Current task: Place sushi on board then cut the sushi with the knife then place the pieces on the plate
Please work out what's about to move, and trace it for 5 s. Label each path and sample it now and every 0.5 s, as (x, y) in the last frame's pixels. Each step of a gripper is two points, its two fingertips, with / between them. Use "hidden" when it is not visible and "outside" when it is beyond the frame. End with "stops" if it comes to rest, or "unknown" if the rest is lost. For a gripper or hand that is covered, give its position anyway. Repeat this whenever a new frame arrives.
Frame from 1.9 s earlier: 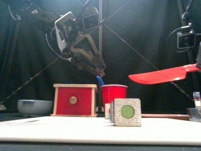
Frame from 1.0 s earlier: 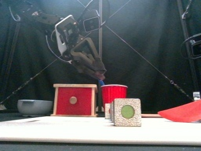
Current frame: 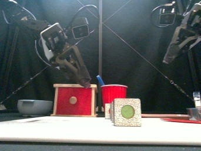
sushi piece with red centre: (112, 111) (112, 111) (112, 111) (112, 111) (112, 111) (114, 110) (124, 106) (138, 101) (144, 102) (144, 109) (144, 111)
robot's left gripper: (84, 78)/(82, 69) (74, 78)/(72, 69) (69, 85)/(67, 77) (65, 89)/(63, 82) (63, 90)/(61, 84) stops
robot's right gripper: (168, 50)/(165, 60) (142, 63)/(141, 70) (121, 76)/(122, 82) (113, 84)/(116, 91) (110, 92)/(114, 98) (113, 100)/(115, 103) (123, 85)/(126, 88) (139, 85)/(143, 87) (140, 102)/(147, 104) (140, 100)/(149, 103) (133, 68)/(137, 76)

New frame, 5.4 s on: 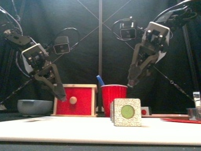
sushi piece with green centre: (119, 112) (119, 112) (119, 112) (127, 94) (140, 100) (153, 106) (164, 111) stops
sushi piece with red centre: (123, 112) (123, 112) (123, 112) (123, 112) (123, 112) (123, 112) (123, 112) (123, 112) (123, 112) (123, 112) (124, 107)
robot's right gripper: (131, 70)/(131, 79) (123, 85)/(125, 91) (120, 99)/(122, 102) (127, 86)/(128, 89) (148, 75)/(151, 77) (159, 95)/(164, 97) (153, 100)/(160, 103) (134, 69)/(137, 77) (127, 75)/(128, 84) (123, 84)/(124, 93) (123, 99)/(124, 102)

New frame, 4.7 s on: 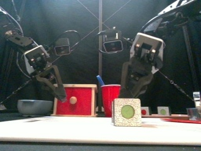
sushi piece with red centre: (123, 112) (130, 103) (162, 95) (180, 106) (183, 110) (184, 112) stops
sushi piece with green centre: (127, 112) (127, 112) (127, 112) (127, 112) (127, 112) (127, 112) (127, 112) (127, 112) (129, 96) (151, 92) hidden
robot's left gripper: (62, 92)/(61, 86) (62, 92)/(61, 85) (62, 92)/(61, 86) (62, 92)/(61, 86) (62, 92)/(62, 86) (62, 92)/(61, 86) (62, 92)/(62, 86) (62, 92)/(62, 86) (62, 92)/(62, 86) (62, 93)/(61, 86) (59, 95)/(58, 89)
robot's right gripper: (122, 92)/(124, 99) (127, 90)/(128, 94) (159, 88)/(162, 90) (178, 102)/(182, 103) (168, 95)/(177, 99) (139, 55)/(139, 67) (136, 62)/(133, 77) (127, 84)/(126, 95) (126, 83)/(126, 89) (148, 87)/(152, 88) (159, 101)/(165, 102)

